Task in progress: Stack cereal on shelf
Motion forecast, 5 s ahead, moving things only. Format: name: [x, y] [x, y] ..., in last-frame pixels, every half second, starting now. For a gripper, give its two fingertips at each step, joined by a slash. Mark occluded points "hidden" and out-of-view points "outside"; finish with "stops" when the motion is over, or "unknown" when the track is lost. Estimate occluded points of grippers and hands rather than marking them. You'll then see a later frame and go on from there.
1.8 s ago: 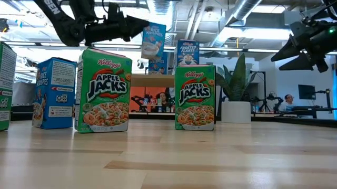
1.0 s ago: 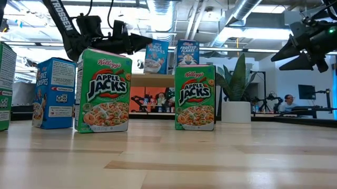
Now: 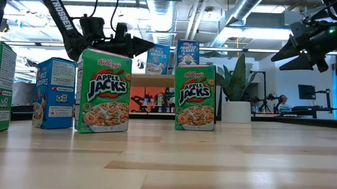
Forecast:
robot's left gripper: [152, 44]/[153, 43] [153, 48]/[155, 46] [148, 47]/[151, 46] [141, 30]/[143, 27] [117, 11]/outside [81, 33]/[67, 17] [74, 57]/[52, 48] [65, 64]/[34, 57] [76, 68]/[51, 65] [78, 68]/[52, 64] [72, 69]/[43, 62]

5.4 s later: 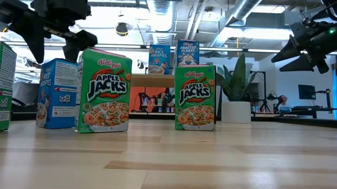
blue Rice Krispies box: [58, 93] [58, 94] [59, 94] [60, 94] [95, 62] [130, 36] [151, 45] [158, 50] [158, 52] [160, 55] [160, 55]
robot's left gripper: [74, 68]/[45, 62] [77, 73]/[50, 70] [76, 72]/[51, 67] [72, 71]/[56, 68] [98, 46]/[90, 43] [125, 21]/[125, 17] [151, 27]/[150, 27] [158, 34]/[158, 32] [159, 35]/[160, 33] [162, 40]/[163, 39] [157, 40]/[158, 39]

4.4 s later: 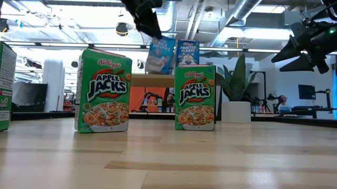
robot's left gripper: [161, 38]/[162, 36] [158, 40]/[159, 39] [157, 42]/[158, 41] [155, 43]/[155, 43] [153, 38]/[153, 39] [145, 29]/[145, 20] [176, 33]/[176, 26] [187, 38]/[186, 32] [198, 58]/[196, 54] [184, 74]/[180, 71] [184, 77]/[180, 77]

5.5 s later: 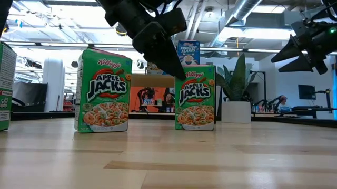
green Apple Jacks box: [195, 98] [194, 98] [194, 98] [197, 92] [186, 61] [164, 19] [134, 8] [129, 29] [130, 44] [131, 57] [131, 64]
robot's left gripper: [187, 80]/[185, 79] [187, 75]/[184, 75] [187, 76]/[184, 74] [186, 75]/[185, 74] [189, 42]/[190, 37] [161, 3]/outside outside [124, 15]/[125, 13] [130, 41]/[130, 39] [129, 51]/[128, 50] [128, 54]/[127, 53]

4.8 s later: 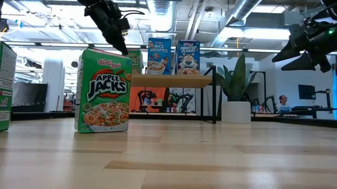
robot's left gripper: [128, 53]/[127, 53] [128, 54]/[127, 53] [128, 54]/[127, 53] [129, 48]/[129, 47] [128, 29]/[129, 22] outside outside [102, 47]/[105, 40] [103, 55]/[106, 49] [102, 53]/[104, 41] [100, 59]/[101, 50]

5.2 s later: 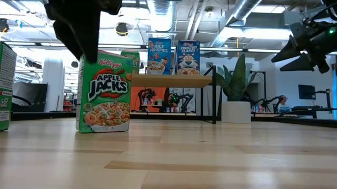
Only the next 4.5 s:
green Apple Jacks box: [104, 91] [104, 91] [104, 75] [111, 48] [118, 41] [124, 51] [125, 55] [125, 52] [124, 60] [124, 61]
robot's left gripper: [94, 69]/[97, 62] [98, 68]/[99, 64] [98, 53]/[99, 48] [106, 24]/[108, 21] [111, 29]/[113, 28] [118, 37]/[119, 37] [122, 48]/[122, 49] [123, 37]/[123, 38] [122, 41]/[122, 41] [122, 47]/[122, 48]

